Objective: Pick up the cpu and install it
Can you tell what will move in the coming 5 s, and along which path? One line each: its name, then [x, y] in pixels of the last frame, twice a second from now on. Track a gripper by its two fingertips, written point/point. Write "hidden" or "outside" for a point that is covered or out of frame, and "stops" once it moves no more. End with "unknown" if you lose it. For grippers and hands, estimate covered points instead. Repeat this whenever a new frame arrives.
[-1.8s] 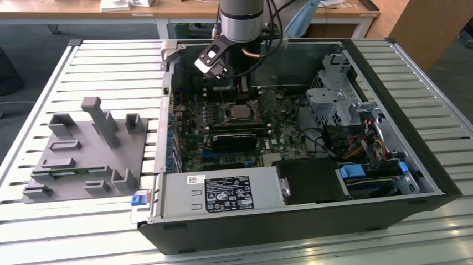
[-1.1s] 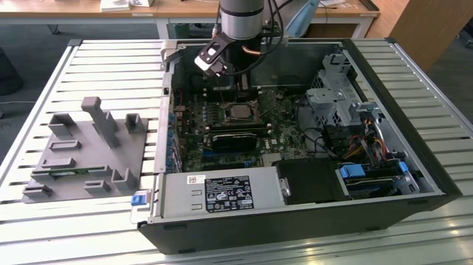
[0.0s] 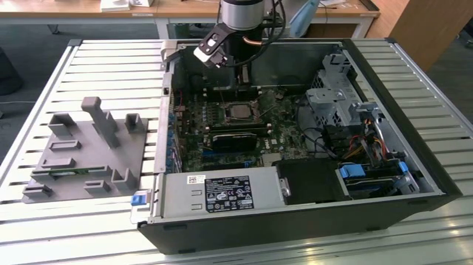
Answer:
gripper: [241, 101]/[241, 100] [242, 101]/[242, 101] [242, 102]/[242, 102] [246, 103]/[246, 102] [250, 102]/[250, 102] [250, 100]/[250, 100] [252, 99]/[251, 99] [257, 99]/[257, 99] [263, 99]/[263, 99] [268, 98]/[268, 98] [271, 97]/[271, 97]

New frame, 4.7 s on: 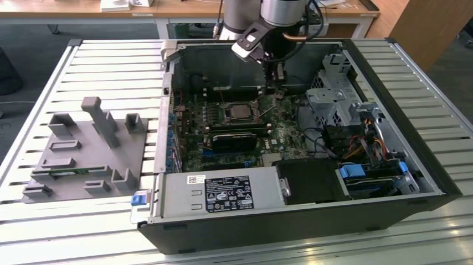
gripper: [269, 98]/[269, 98] [272, 97]/[272, 97] [276, 96]/[276, 96] [279, 97]/[279, 96] [282, 97]/[282, 97] [282, 99]/[282, 99] [281, 101]/[281, 101] [279, 101]/[279, 101] stops

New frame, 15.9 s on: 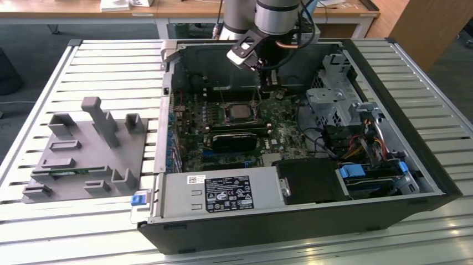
metal CPU socket retention frame: [256, 102] [256, 102] [255, 102] [255, 102] [245, 109] [241, 112] stops
gripper: [264, 102]/[264, 102] [263, 102]/[263, 102] [263, 102]/[263, 102] [262, 102]/[262, 102] [262, 102]/[262, 102] [261, 102]/[261, 102] [258, 102]/[258, 102] [256, 103]/[256, 103] [254, 104]/[253, 104] [249, 106]/[249, 106] [246, 107]/[246, 107]

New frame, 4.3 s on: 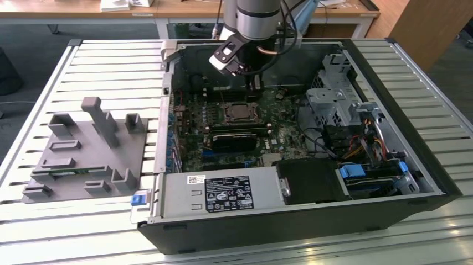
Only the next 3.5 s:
gripper: [251, 105]/[251, 105] [247, 107]/[247, 107] [244, 108]/[244, 108] [240, 109]/[240, 109] [238, 111]/[238, 111] [236, 113]/[236, 113] stops

